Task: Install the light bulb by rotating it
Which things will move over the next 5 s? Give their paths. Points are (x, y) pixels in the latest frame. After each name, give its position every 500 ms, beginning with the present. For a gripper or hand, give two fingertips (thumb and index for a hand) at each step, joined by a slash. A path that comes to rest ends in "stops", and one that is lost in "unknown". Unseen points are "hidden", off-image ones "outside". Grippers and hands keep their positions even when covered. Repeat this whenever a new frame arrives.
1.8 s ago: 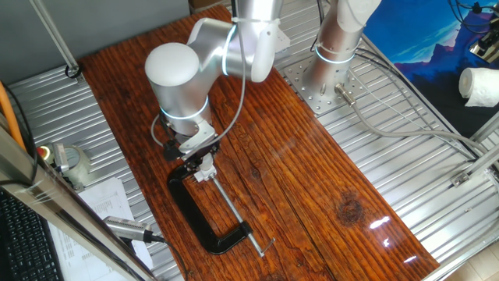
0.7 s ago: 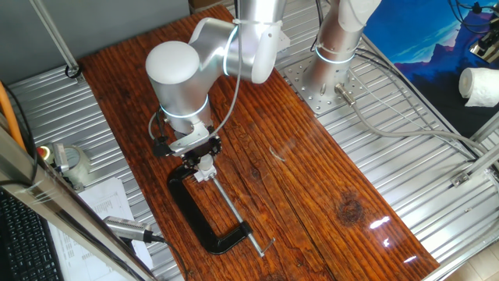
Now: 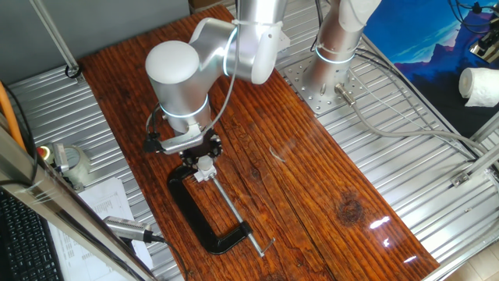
gripper: (212, 160)/(197, 165) (212, 161)/(197, 164) (212, 161)/(197, 164) (212, 162)/(197, 163) (212, 162)/(197, 163) (212, 162)/(197, 163) (212, 163)/(197, 163) (213, 162)/(195, 163) (215, 162)/(193, 162) (216, 155)/(189, 154) (215, 149)/(192, 145)

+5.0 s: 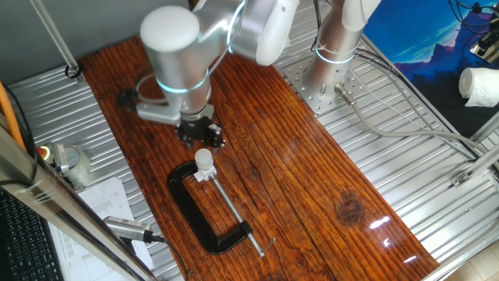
human hand: outside outside (87, 248)/(98, 233) (161, 201)/(163, 181) (205, 173)/(202, 150) (204, 172)/(202, 151) (193, 179)/(190, 156) outside outside outside outside
gripper: (215, 149)/(192, 145) (211, 143)/(197, 137) (206, 136)/(205, 136) (206, 136)/(205, 135) (206, 136)/(205, 135) (206, 136)/(206, 135) (207, 134)/(206, 134) (208, 129)/(208, 129) stops

